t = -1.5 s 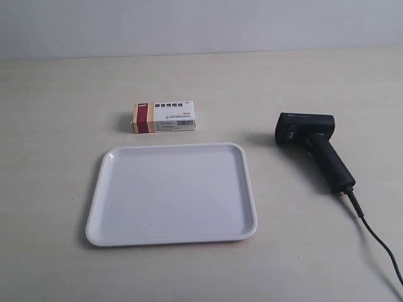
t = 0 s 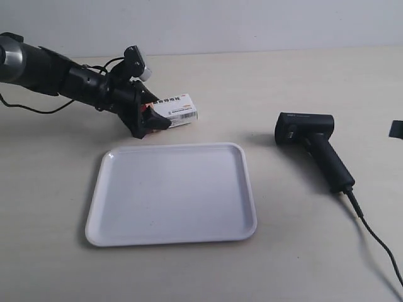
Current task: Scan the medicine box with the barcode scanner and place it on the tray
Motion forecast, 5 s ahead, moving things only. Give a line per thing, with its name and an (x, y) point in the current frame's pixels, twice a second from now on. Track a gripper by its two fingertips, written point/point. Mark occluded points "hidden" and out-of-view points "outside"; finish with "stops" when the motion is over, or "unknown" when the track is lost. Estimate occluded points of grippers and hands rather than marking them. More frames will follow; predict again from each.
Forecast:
white and red medicine box: (168, 113) (160, 123) (152, 133) (148, 146) (147, 150) (155, 156) (145, 152) (131, 146) (131, 148) (131, 149) (141, 152)
black corded barcode scanner: (315, 149) (313, 146) (310, 143) (318, 140) (327, 143) (318, 153) (328, 146) (330, 145) (332, 150) (333, 153) (335, 153)
robot's left gripper: (163, 106)/(170, 125) (167, 71)/(169, 98) (155, 123)/(156, 150) (152, 136)/(152, 163) (152, 139)/(152, 167) (161, 145)/(160, 173) (144, 141)/(142, 168) (138, 137)/(133, 164) (138, 138)/(133, 164) (139, 139)/(132, 166) (137, 143)/(133, 169)
robot's right gripper: outside (304, 141)/(353, 140) (293, 144)/(324, 137) (301, 125)/(330, 110) (305, 142)/(334, 124) (294, 151)/(323, 134) (308, 150)/(336, 132) (310, 139)/(340, 121) (310, 152)/(339, 134) (310, 155)/(339, 137) (316, 150)/(346, 131)

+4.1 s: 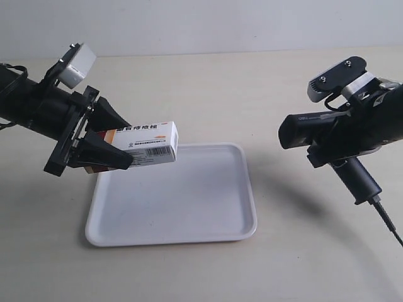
white and red medicine box: (131, 148) (131, 149) (144, 153) (157, 158) (163, 152) (156, 144) (151, 139) (151, 137) (152, 137) (154, 141) (159, 154)
black corded barcode scanner: (331, 154) (333, 152) (336, 153) (338, 154) (345, 153) (342, 152) (335, 155) (345, 151) (344, 153) (334, 163) (331, 167)
robot's left gripper: (138, 138)/(133, 165) (139, 139)/(133, 166) (136, 145)/(131, 170) (157, 146)/(154, 176) (168, 142)/(165, 172) (163, 132)/(159, 162) (156, 128)/(153, 157) (157, 128)/(154, 157) (158, 125)/(156, 154) (160, 129)/(157, 158) (158, 149)/(157, 176)
robot's right gripper: (310, 153)/(339, 135) (311, 153)/(340, 135) (317, 156)/(346, 138) (320, 158)/(349, 139) (326, 156)/(354, 135) (322, 150)/(350, 129) (315, 154)/(342, 134) (324, 147)/(354, 128) (328, 146)/(361, 129) (312, 166)/(340, 150) (311, 167)/(339, 152)

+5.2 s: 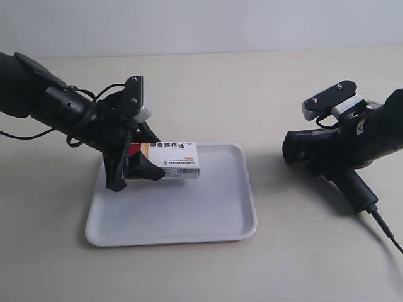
white and red medicine box: (162, 160) (180, 146) (193, 144) (195, 145) (195, 146) (185, 148) (176, 169) stops
black corded barcode scanner: (331, 167) (330, 167) (329, 167) (330, 166) (332, 161) (331, 161) (322, 171) (325, 167) stops
robot's left gripper: (164, 150)/(164, 177) (182, 135)/(183, 162) (195, 135)/(197, 161) (195, 135)/(197, 161) (195, 136)/(197, 163) (187, 138)/(188, 164) (174, 159)/(177, 184) (157, 137)/(167, 179) (105, 49)/(121, 96) (105, 94)/(110, 110) (39, 101)/(41, 102)
robot's right gripper: (311, 167)/(339, 152) (310, 166)/(339, 152) (309, 166)/(339, 153) (304, 167)/(335, 155) (311, 161)/(340, 148) (309, 160)/(339, 145) (301, 172)/(330, 160) (297, 134)/(345, 121) outside outside outside

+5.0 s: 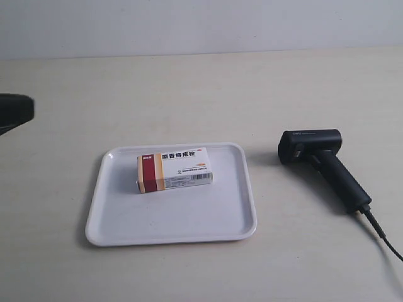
robot's left gripper: (39, 101)/(41, 102) outside outside outside outside outside outside stops

